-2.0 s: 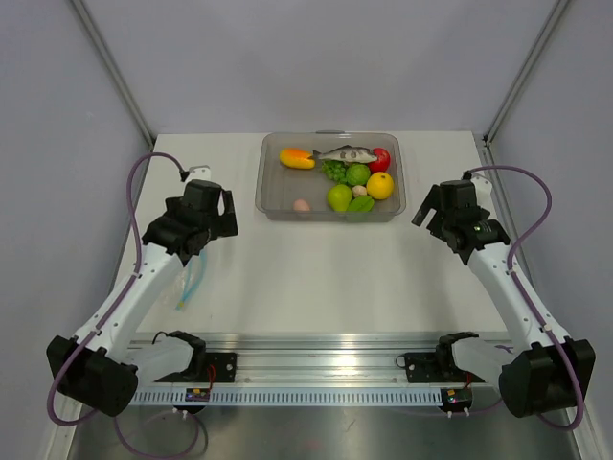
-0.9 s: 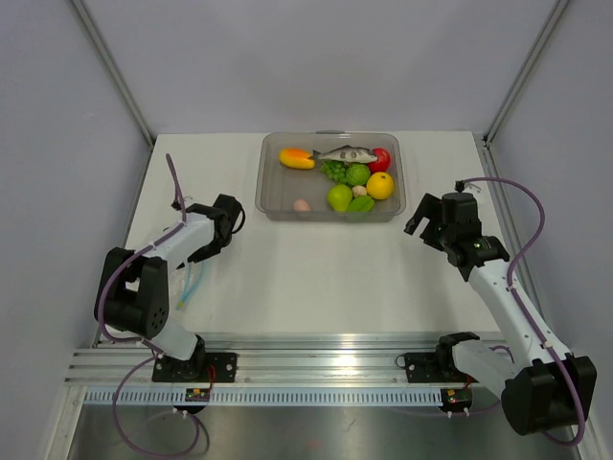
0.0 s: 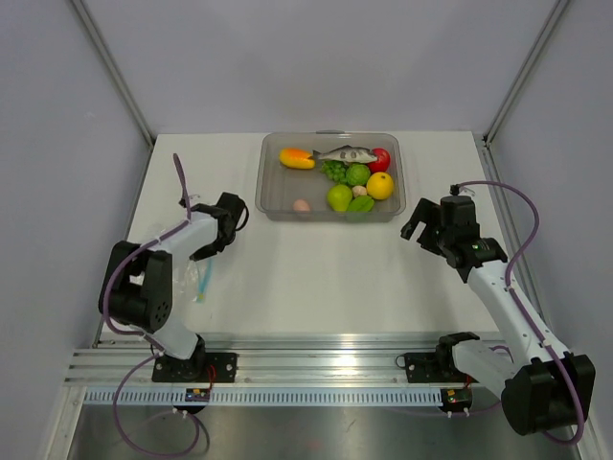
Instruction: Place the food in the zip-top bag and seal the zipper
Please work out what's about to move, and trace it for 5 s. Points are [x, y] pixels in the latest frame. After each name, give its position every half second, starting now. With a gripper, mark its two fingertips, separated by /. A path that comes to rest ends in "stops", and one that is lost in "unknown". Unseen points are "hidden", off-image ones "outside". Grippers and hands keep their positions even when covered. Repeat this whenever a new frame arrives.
clear zip-top bag with blue zipper: [186, 266] [218, 256] [235, 256] [239, 256] [243, 258] [243, 259] [249, 255] [253, 255] stops
robot's left gripper: [191, 256]/[191, 256] [219, 245]/[219, 245] [235, 248]/[235, 248] [240, 250]/[240, 250] [229, 256]/[247, 252] [238, 261]/[244, 259] [241, 255]/[241, 255] [248, 255]/[248, 255] [250, 250]/[250, 250] stops
robot's right gripper: [404, 229]/[432, 243] [340, 238]/[370, 242] [265, 256]/[291, 254] [258, 257]/[259, 257] [258, 256]/[258, 256] [258, 257]/[258, 257] [276, 247]/[276, 247] [281, 249]/[293, 247] [307, 189]/[328, 191] [289, 202]/[313, 200] [294, 210]/[312, 208]

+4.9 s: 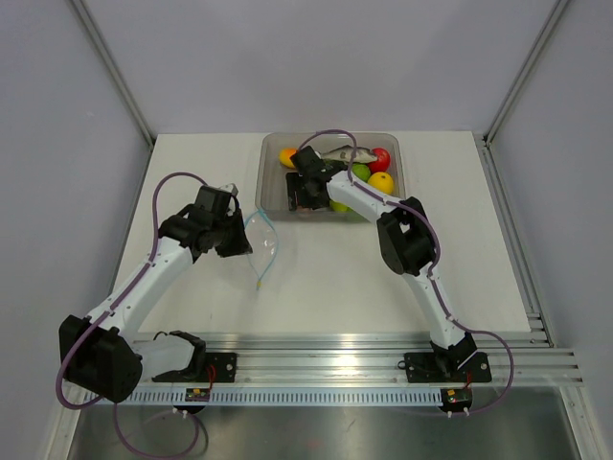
clear zip-top bag with blue zipper: [252, 251] [255, 251] [258, 250] [260, 249] [264, 247] [267, 244] [268, 242] stops
pinkish egg: [302, 207] [303, 206] [315, 176] [268, 229] [256, 245] [259, 247] [265, 243] [265, 243] [266, 243] stops
green ridged starfruit: [360, 207] [360, 207] [360, 207] hidden hidden [360, 207] [360, 207] [359, 206] [349, 200] [326, 189] [291, 202]
robot's left gripper: [251, 250]/[251, 250] [253, 251]/[253, 251] [256, 249]/[256, 249] [260, 246]/[260, 246] [262, 246]/[262, 246] [266, 244]/[266, 244] stops
robot's right gripper: [293, 210]/[312, 208] [295, 208]/[310, 207] [305, 173]/[320, 174] [265, 233]/[280, 229] [260, 240]/[284, 235] [305, 203]/[313, 202] [357, 197]/[378, 202] [353, 206]/[370, 212] [357, 200]/[365, 203] [358, 174]/[366, 175] [291, 205]/[300, 203]

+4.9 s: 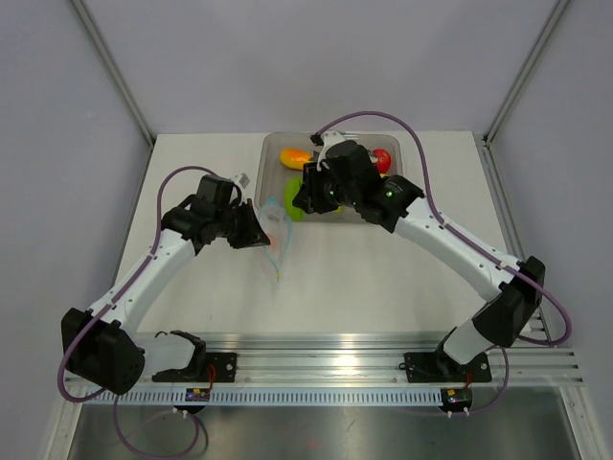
clear zip-top bag with blue zipper: [271, 240] [271, 241] [280, 244] stops
pinkish egg: [271, 241] [269, 242] [258, 248] [260, 245] hidden hidden hidden hidden hidden hidden hidden
green ridged starfruit: [294, 198] [271, 224] [280, 252] [280, 256] stops
robot's right gripper: [296, 201]/[305, 199] [272, 227]/[281, 224] [272, 243]/[292, 238] [292, 226]/[305, 223] [351, 196]/[372, 201] [350, 192]/[371, 202] [348, 192]/[367, 201] [349, 189]/[366, 197] [354, 195]/[364, 199] [340, 178]/[351, 181] [289, 212]/[300, 210]

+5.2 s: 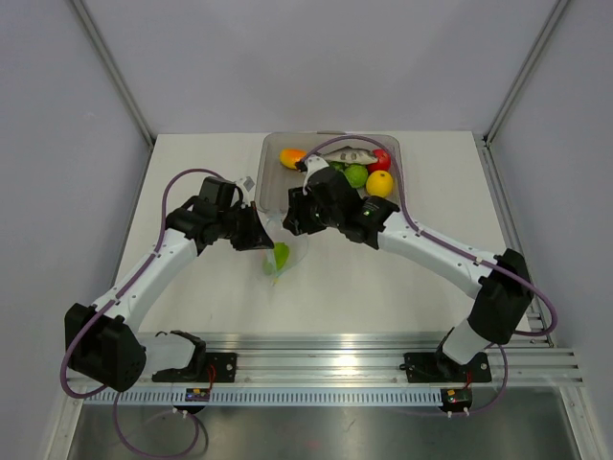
beige garlic bulb: hidden [284, 256] [279, 258] [276, 260] [274, 261] stops
green pear: hidden hidden [330, 197] [328, 196] [328, 196] [327, 194] [326, 195] [326, 193] [326, 175] [291, 208] [281, 237]
robot's right gripper: [286, 224]/[298, 220] [294, 224]/[311, 219] [315, 206]/[343, 206] [314, 202]/[341, 201] [324, 204]/[338, 203] [326, 185]/[345, 184] [315, 185]/[343, 186] [317, 190]/[338, 192] [319, 170]/[342, 173] [282, 211]/[304, 209] [273, 230]/[296, 229]

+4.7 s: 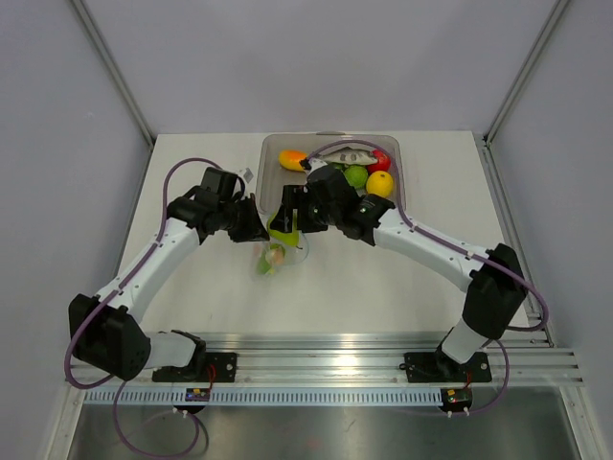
clear zip-top bag with blue zipper: [279, 245] [278, 246] [280, 243] [279, 243] [273, 235] [270, 229] [269, 243] [259, 229] [270, 256] [259, 249] [246, 247]
pinkish egg: [260, 249] [256, 248] [258, 248] [257, 248] [263, 247] [264, 240] [257, 254] [241, 239] [251, 261] [244, 254] [231, 254]
green ridged starfruit: [270, 259] [266, 259] [269, 258] [268, 258] [276, 248] [273, 245] [265, 260] [249, 246] [264, 267] [252, 263] [238, 263]
beige garlic bulb: [274, 256] [267, 262] [269, 261] [268, 261] [273, 255] [268, 252] [260, 266] [247, 251] [262, 271] [248, 268] [234, 269]
green pear: [283, 229] [279, 243] [280, 238] [278, 238] [273, 227] [271, 219] [269, 237] [260, 218] [272, 248] [261, 241] [246, 239]
robot's left gripper: [268, 237]/[268, 237] [269, 236]/[269, 236] [269, 235]/[269, 235] [268, 235]/[268, 235] [252, 226]/[252, 226] [250, 231]/[250, 231] [257, 242]/[257, 242] [248, 212]/[248, 212] [253, 243]/[253, 243] [247, 232]/[247, 232] [232, 235]/[232, 235]
robot's right gripper: [274, 225]/[296, 224] [271, 232]/[300, 231] [286, 220]/[314, 219] [303, 241]/[311, 241] [289, 220]/[289, 220] [291, 233]/[291, 233] [288, 245]/[288, 245] [290, 233]/[290, 233] [295, 258]/[303, 257] [296, 211]/[317, 204] [299, 202]/[317, 186]

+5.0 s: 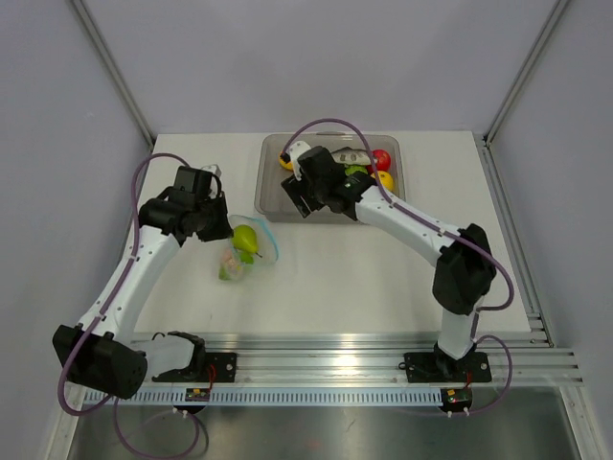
clear zip-top bag with blue zipper: [246, 246] [250, 251] [255, 257] [257, 257] [257, 257] [263, 254] [265, 248] stops
pinkish egg: [231, 254] [238, 257] [240, 261] [240, 266] [239, 266] [246, 263] [250, 261] stops
green ridged starfruit: [238, 263] [244, 267] [248, 274] [248, 274] [248, 274] [256, 270] [257, 267] stops
beige garlic bulb: [234, 268] [238, 275] [243, 280] [244, 280] [244, 280] [250, 276] [253, 272] stops
green pear: [245, 239] [251, 244] [255, 250] [255, 250] [255, 250] [263, 246] stops
orange-yellow mango: [296, 160] hidden hidden hidden hidden [311, 174] [313, 196] [314, 206] [314, 206] [321, 206] [326, 205]
robot's left gripper: [232, 234]/[232, 234] [231, 240]/[231, 240] [238, 246]/[238, 246] [241, 245]/[241, 245] [243, 244]/[243, 244] [246, 241]/[246, 241] [253, 236]/[253, 236] stops
robot's right gripper: [300, 204]/[319, 189] [296, 181]/[310, 164] [290, 176]/[303, 156] [292, 169]/[303, 154] [293, 169]/[302, 157] [299, 165]/[310, 156] [309, 172]/[317, 168] [313, 204]/[331, 193] [309, 208]/[324, 190] [310, 210]/[323, 195] [321, 212]/[332, 200]

